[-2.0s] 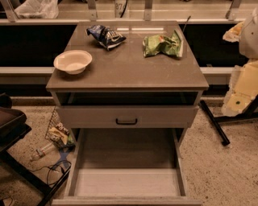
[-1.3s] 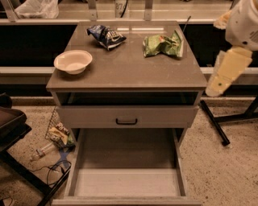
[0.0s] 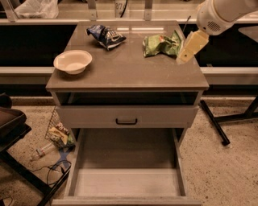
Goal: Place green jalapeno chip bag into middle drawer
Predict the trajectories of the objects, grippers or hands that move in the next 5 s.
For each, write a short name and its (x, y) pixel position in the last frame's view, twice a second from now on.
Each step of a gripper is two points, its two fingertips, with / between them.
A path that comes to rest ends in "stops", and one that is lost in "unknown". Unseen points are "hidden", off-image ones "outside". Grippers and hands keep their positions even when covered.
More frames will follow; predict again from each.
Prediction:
robot gripper with yellow fingers: (180, 62)/(197, 9) (175, 53)/(194, 14) (172, 47)/(189, 19) (165, 48)/(180, 24) (157, 49)/(171, 29) (152, 50)/(163, 33) (151, 49)/(160, 35) (153, 47)/(159, 36) stops

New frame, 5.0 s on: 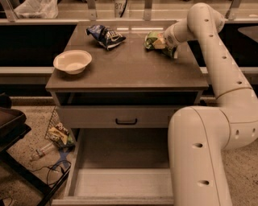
green jalapeno chip bag: (162, 44) (165, 38) (175, 20) (186, 4) (203, 9) (220, 26) (236, 55) (234, 60) (228, 86) (219, 122) (208, 143)
robot gripper with yellow fingers: (154, 45)/(158, 36) (157, 40)/(161, 30) (166, 22)/(170, 11) (176, 4)/(181, 0) (190, 7)/(196, 2) (207, 25)/(215, 14) (225, 60)/(237, 45) (222, 65)/(235, 50) (216, 91)/(228, 76) (209, 128)/(218, 113) (199, 150)/(205, 135)

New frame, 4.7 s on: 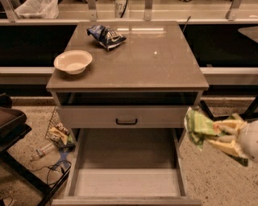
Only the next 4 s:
green jalapeno chip bag: (216, 134) (203, 148) (178, 153) (152, 155) (138, 157) (137, 162) (134, 177) (136, 180) (136, 180)
robot gripper with yellow fingers: (206, 140)/(214, 126) (196, 155)/(201, 139) (172, 160)/(176, 146) (147, 161)/(151, 148) (133, 162)/(137, 150) (131, 162)/(135, 151) (127, 162)/(129, 153) (129, 161)/(127, 158) (124, 162)/(123, 159)

